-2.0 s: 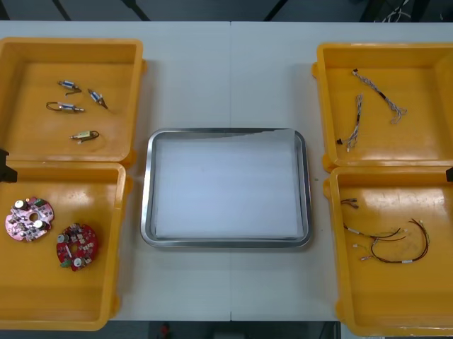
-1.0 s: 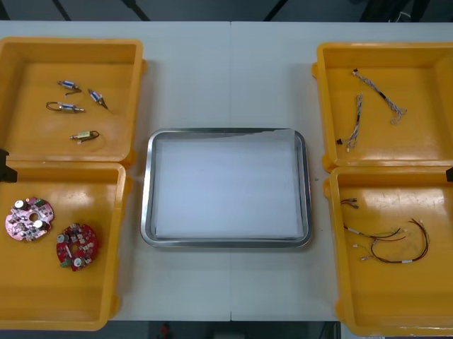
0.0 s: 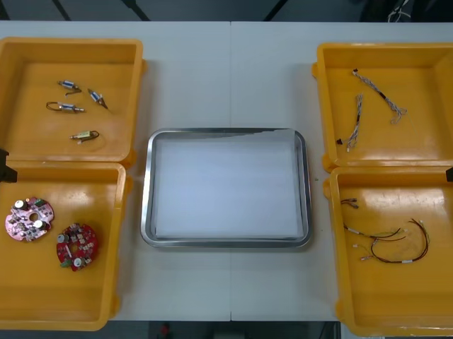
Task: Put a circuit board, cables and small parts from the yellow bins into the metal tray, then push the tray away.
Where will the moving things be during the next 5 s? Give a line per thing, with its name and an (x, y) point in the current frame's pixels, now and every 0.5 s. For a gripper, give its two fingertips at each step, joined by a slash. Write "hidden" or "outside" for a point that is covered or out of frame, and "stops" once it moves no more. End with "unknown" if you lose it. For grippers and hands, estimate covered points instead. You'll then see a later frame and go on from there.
left gripper: (16, 177)/(7, 153) (16, 177)/(7, 153) (16, 177)/(7, 153) (16, 177)/(7, 153) (16, 177)/(7, 153) (22, 186)/(13, 163) (27, 189)/(18, 167) (24, 193)/(16, 171) (29, 209)/(24, 188) (34, 223)/(32, 202) (40, 227)/(38, 206)
right gripper: (447, 177)/(452, 154) (447, 177)/(452, 154) (447, 177)/(452, 154) (447, 177)/(452, 154) (447, 177)/(452, 154) (447, 192)/(452, 169) (449, 212)/(452, 190) (446, 236)/(450, 215) (430, 246)/(436, 226) (417, 257)/(424, 238) (412, 269)/(418, 251)

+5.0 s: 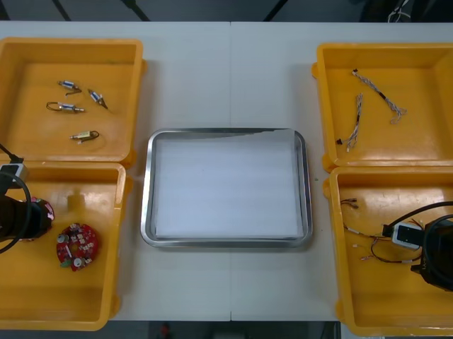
round red circuit board: (30, 219) (31, 219) (31, 217) (30, 216) (29, 216) (29, 216) (29, 216) (28, 215) (26, 213) (24, 209) (21, 203)
red, black and yellow cable: (398, 244) (398, 244) (398, 244) (401, 247) (411, 251) (437, 232) (435, 192) (419, 179) (404, 169) (395, 163) (395, 163)
left gripper: (40, 227)/(38, 206) (43, 229)/(42, 208) (42, 226)/(41, 207) (39, 220)/(38, 210) (36, 218)/(35, 207) (36, 218)/(35, 207) (38, 220)/(36, 205) (38, 222)/(37, 203) (38, 219)/(37, 206) (37, 214)/(36, 204) (35, 206)/(34, 197)
right gripper: (412, 269)/(418, 251) (407, 273)/(413, 255) (404, 274)/(410, 259) (409, 264)/(411, 260) (425, 261)/(427, 256) (450, 244)/(452, 240) (442, 201)/(446, 196) (425, 184)/(429, 180) (409, 174)/(413, 170) (399, 168)/(403, 164) (399, 168)/(403, 164)

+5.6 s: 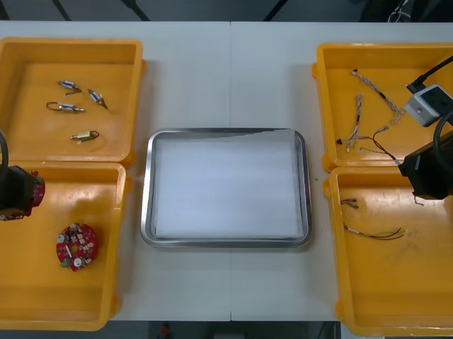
round red circuit board: (18, 196) (23, 181) (69, 174) hidden hidden hidden hidden hidden hidden (184, 209) (184, 209)
red, black and yellow cable: (394, 163) (394, 164) (393, 164) (392, 164) (392, 165) (392, 165) (391, 165) (391, 165) (389, 187) (386, 209) (374, 222)
left gripper: (32, 196)/(31, 187) (37, 179)/(35, 169) (80, 172)/(78, 162) (127, 185)/(124, 175) (173, 197)/(171, 188) (190, 206)/(188, 197) (195, 211)/(193, 199) (196, 215)/(192, 192) (132, 168)/(139, 142) (67, 120)/(86, 92) (12, 87)/(28, 62)
right gripper: (399, 168)/(403, 164) (399, 168)/(403, 164) (399, 168)/(403, 164) (399, 168)/(403, 164) (399, 168)/(403, 164) (399, 168)/(403, 164) (399, 168)/(403, 164) (399, 168)/(403, 164) (394, 170)/(398, 166) (390, 173)/(392, 169) (341, 180)/(344, 175)

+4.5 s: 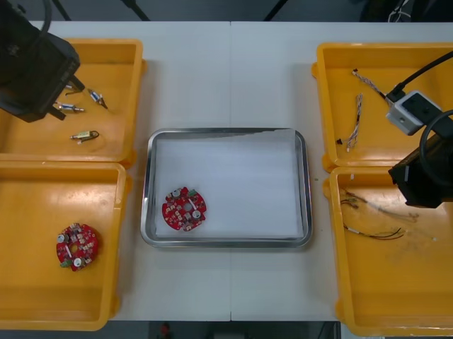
red, black and yellow cable: (386, 210) (374, 222) stops
left gripper: (63, 117)/(83, 88) (11, 85)/(25, 60) (4, 71)/(8, 48) (11, 74)/(20, 53) (19, 76)/(33, 58) (30, 80)/(45, 64) (43, 85)/(57, 69) (56, 90)/(70, 74) (63, 94)/(75, 79) (66, 92)/(75, 81) (67, 90)/(72, 83)
right gripper: (389, 173)/(392, 169) (339, 180)/(341, 176) (333, 188)/(338, 182) (365, 194)/(375, 183) (397, 199)/(411, 185) (398, 208)/(412, 192) (383, 217)/(395, 203) (368, 227)/(379, 213) (359, 234)/(369, 219) (357, 234)/(365, 224) (362, 231)/(365, 227)

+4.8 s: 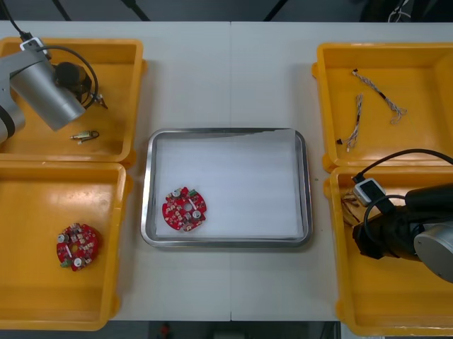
red, black and yellow cable: (373, 222) (377, 226) (390, 222) (387, 195) (353, 183) (316, 178) (293, 190) (271, 201) (253, 211) stops
red, black and yellow cable: (368, 222) (370, 225) (373, 230) stops
small blue and silver solenoid: hidden hidden hidden (45, 78) (44, 77) (45, 77) (57, 87) (68, 97) (78, 105) stops
left gripper: (68, 90)/(73, 83) (67, 90)/(72, 83) (57, 90)/(62, 83) (46, 82)/(51, 75) (42, 79)/(48, 72) (43, 80)/(50, 72) (55, 90)/(62, 82) (67, 99)/(73, 91) (76, 107)/(83, 99) stops
right gripper: (359, 231)/(362, 227) (365, 232)/(369, 228) (382, 224)/(386, 220) (385, 199)/(389, 194) (354, 185)/(358, 181) (319, 181)/(322, 177) (295, 195)/(298, 191) (272, 210)/(275, 205) (258, 218)/(260, 212) (280, 200)/(283, 188) (303, 183)/(306, 164)

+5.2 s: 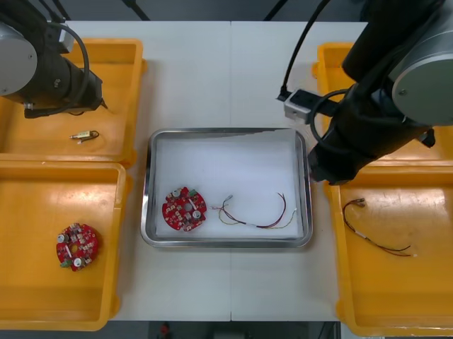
small blue and silver solenoid: (78, 105) (79, 106) (80, 107) hidden hidden hidden hidden hidden hidden hidden (176, 165)
left gripper: (76, 107)/(83, 99) (78, 108)/(84, 100) (85, 112)/(91, 105) (116, 124)/(124, 119) (141, 136)/(149, 132) (161, 148)/(168, 146) (169, 157)/(179, 154) (170, 163)/(184, 159) (169, 159)/(189, 152) (140, 138)/(163, 124) (99, 114)/(124, 91)
right gripper: (311, 176)/(316, 155) (362, 148)/(368, 124) (406, 124)/(413, 97) (428, 111)/(435, 86) (422, 103)/(430, 82) (399, 98)/(407, 81) (384, 97)/(393, 82) (375, 99)/(385, 84) (374, 98)/(380, 90) (379, 96)/(382, 92) (384, 95)/(387, 90)

